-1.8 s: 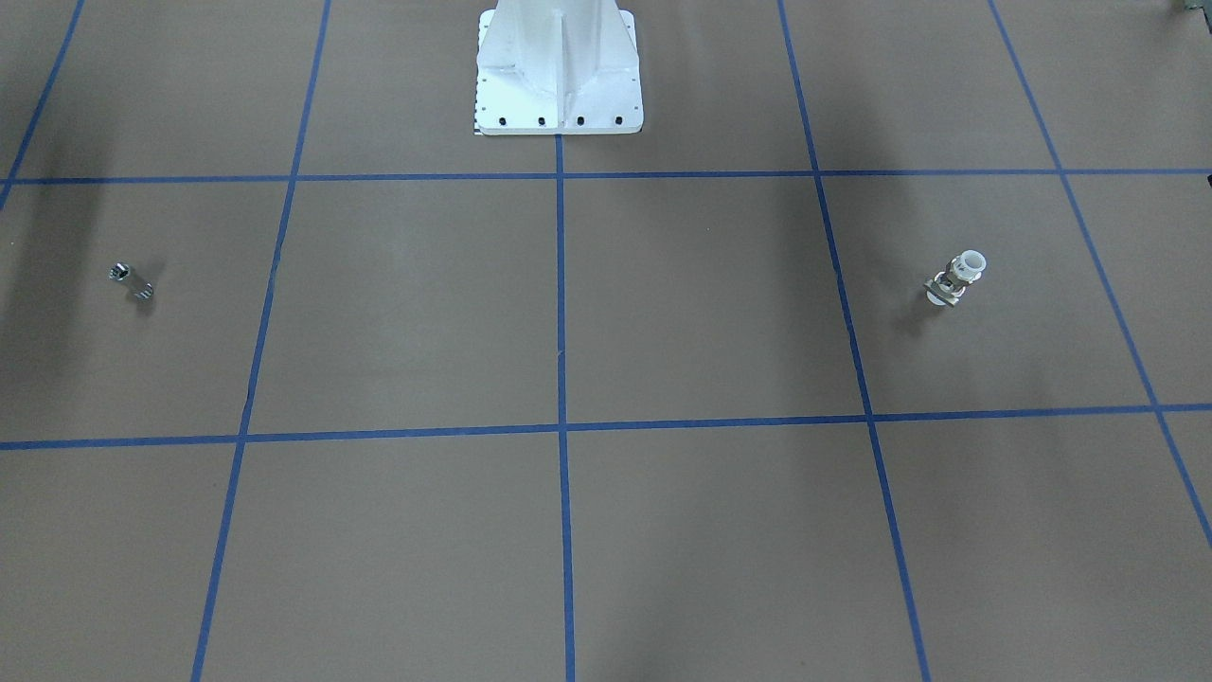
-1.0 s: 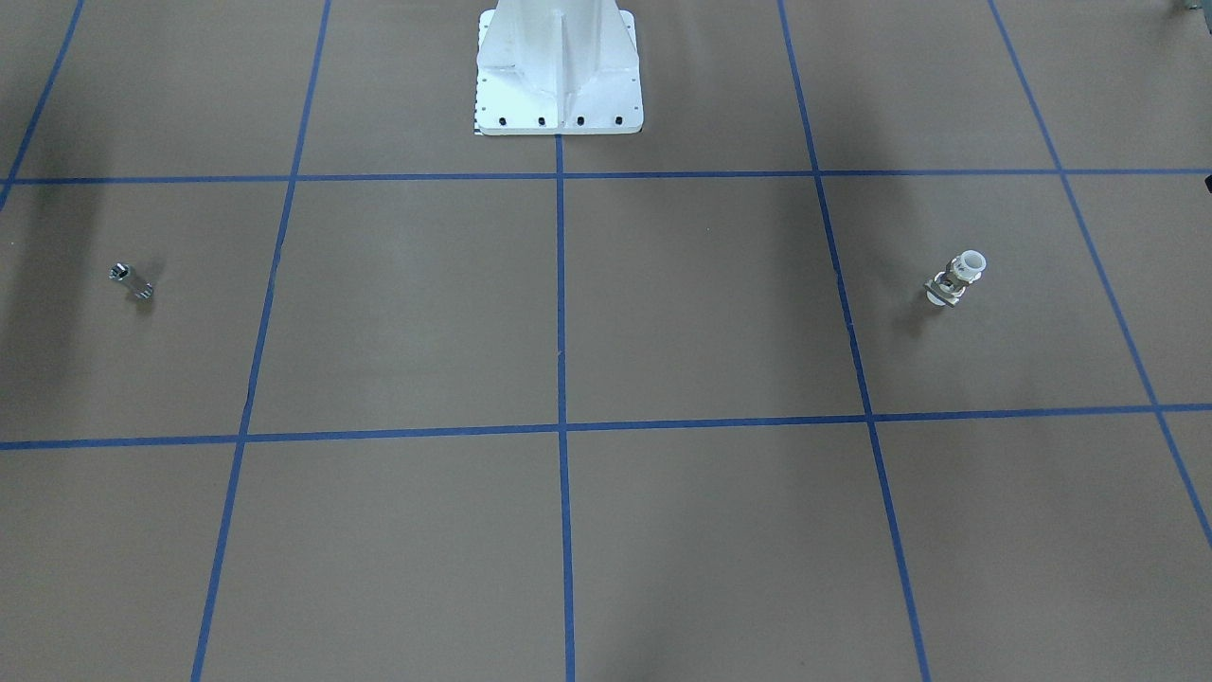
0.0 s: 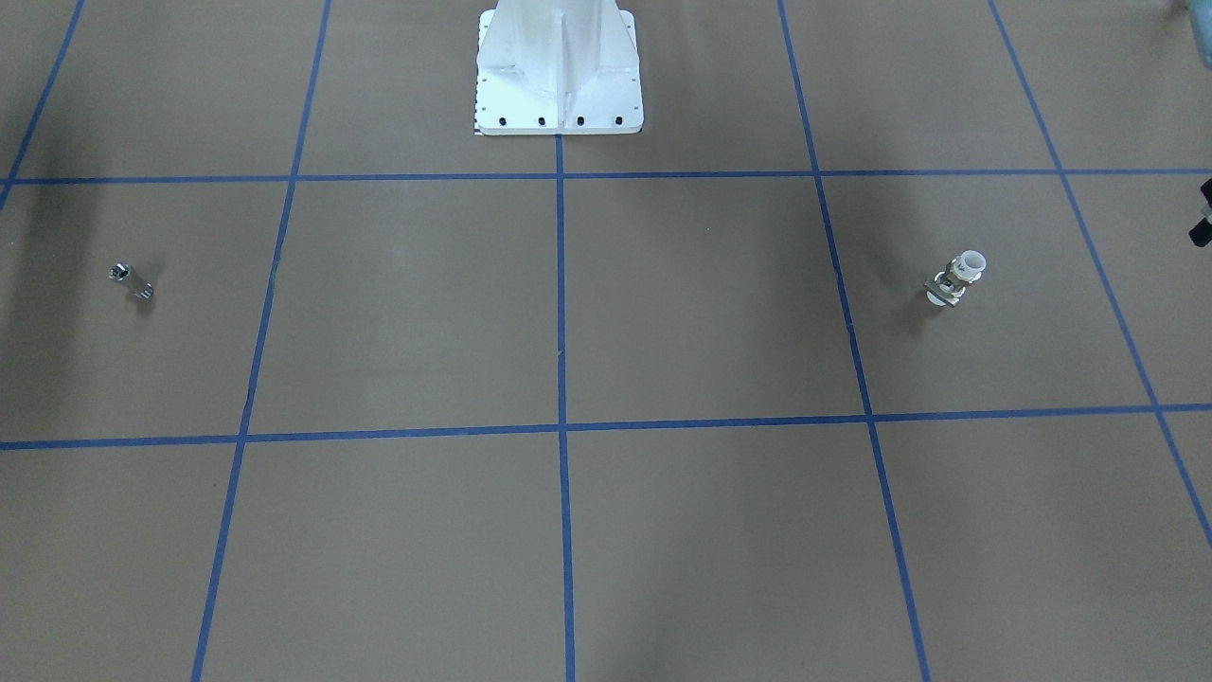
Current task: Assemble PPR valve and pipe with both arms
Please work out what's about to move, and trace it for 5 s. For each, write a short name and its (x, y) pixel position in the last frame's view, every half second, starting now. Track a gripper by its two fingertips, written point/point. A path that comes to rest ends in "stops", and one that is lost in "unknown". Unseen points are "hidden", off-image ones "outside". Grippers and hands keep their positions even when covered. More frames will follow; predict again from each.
white PPR valve: (954, 278) (954, 278) (954, 278) (954, 278) (952, 277) (951, 277) (877, 284) (762, 294) (660, 304) (583, 310) (557, 311)
robot's left gripper: outside/(1197, 243) (1106, 286)/(1036, 268) (1022, 286)/(956, 270) (993, 283)/(929, 268) (989, 284)/(929, 271) (971, 283)/(941, 276) (940, 295)/(909, 288) (824, 306)/(793, 302) (648, 303)/(616, 302) (585, 314)/(552, 315) (576, 308)/(543, 308)

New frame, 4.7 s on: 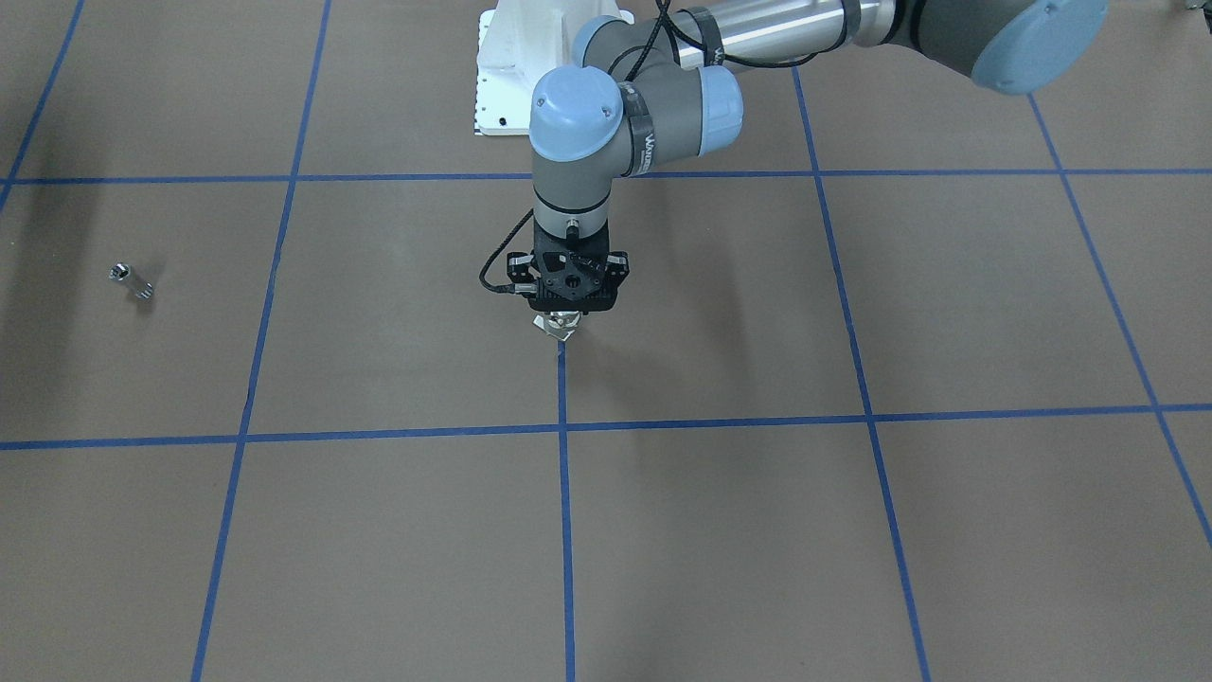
robot's left gripper: (581, 313)/(548, 313) (575, 307)/(541, 307) (585, 290)/(517, 287) (659, 235)/(584, 227) (871, 211)/(787, 192) (1169, 210)/(1074, 179) outside outside stops
robot's right gripper: outside outside outside outside outside outside (45, 247)/outside (126, 259)/(53, 262) (133, 274)/(78, 274) (142, 274)/(95, 275) (144, 275)/(105, 276)

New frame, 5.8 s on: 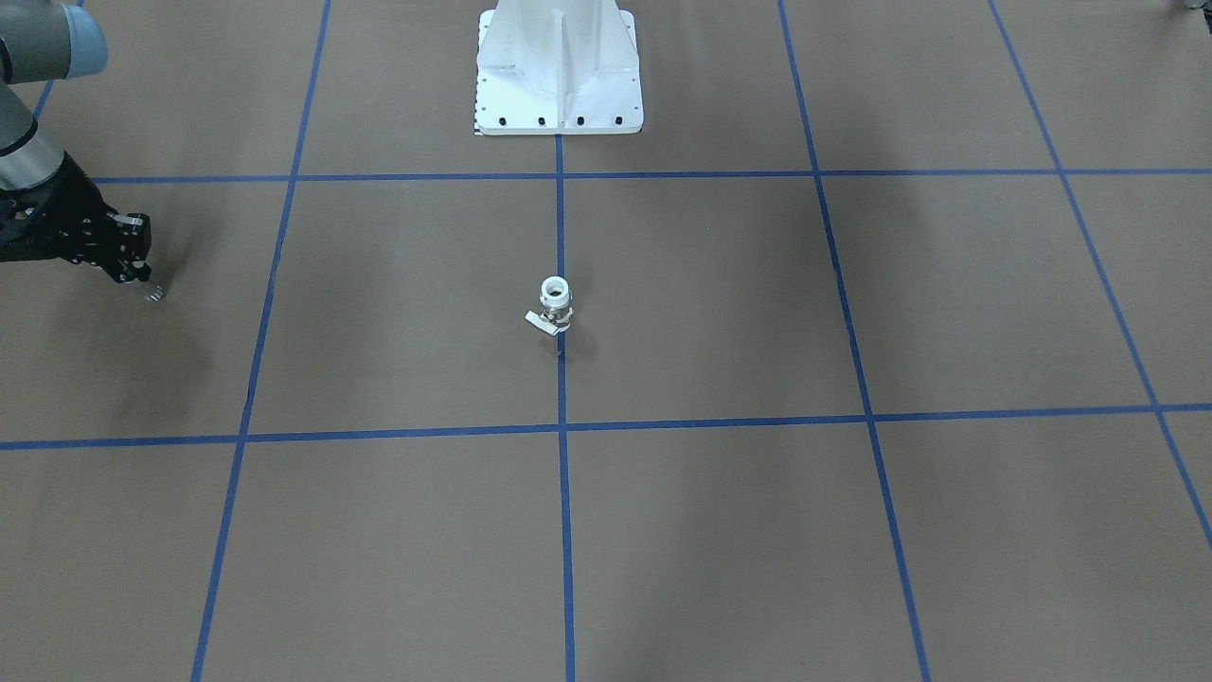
small metal pipe fitting: (144, 282) (201, 275) (257, 267) (352, 260) (460, 258) (506, 266) (549, 273) stops
robot's right gripper: (144, 280)/(124, 281) (154, 298)/(134, 298) (214, 276)/(192, 275) (355, 243)/(333, 238) (486, 258)/(467, 247) (543, 255)/(527, 243) (560, 276)/(544, 264) stops

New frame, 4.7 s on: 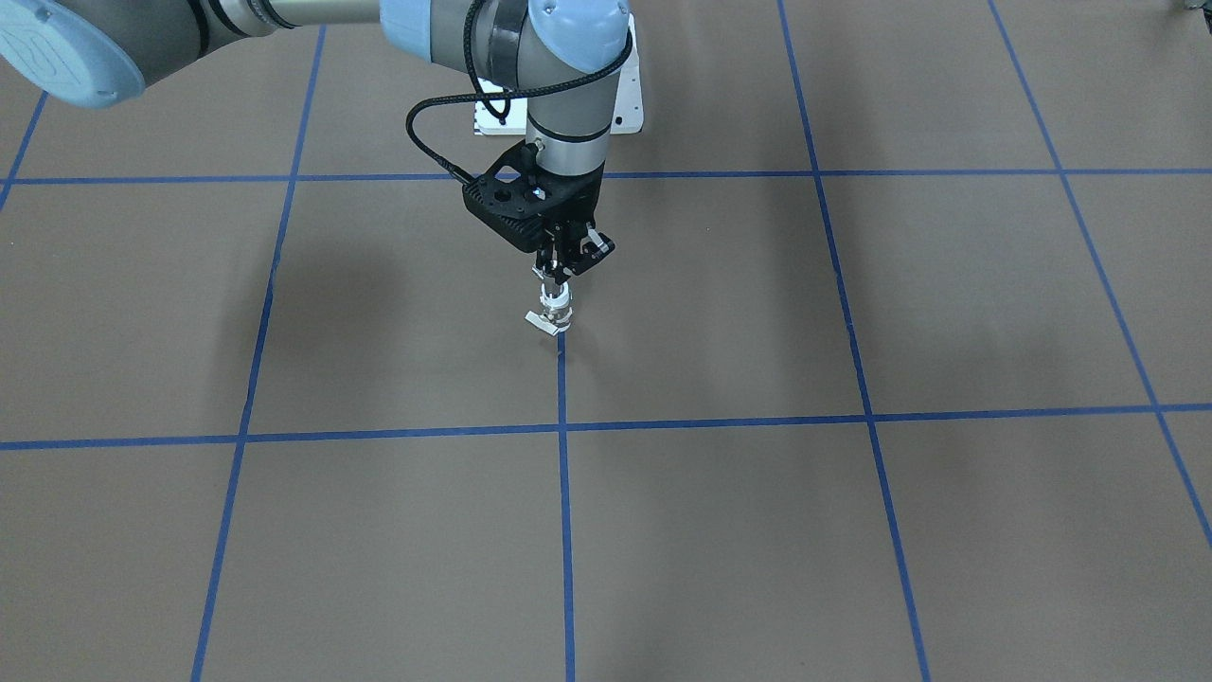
robot's right gripper: (561, 283)/(545, 271) (562, 282)/(546, 270) (561, 282)/(545, 270) (563, 280)/(547, 268) (562, 280)/(546, 268) (568, 284)/(538, 262) (574, 274)/(511, 238) (433, 316)/(356, 282) (107, 361)/(5, 338) outside outside

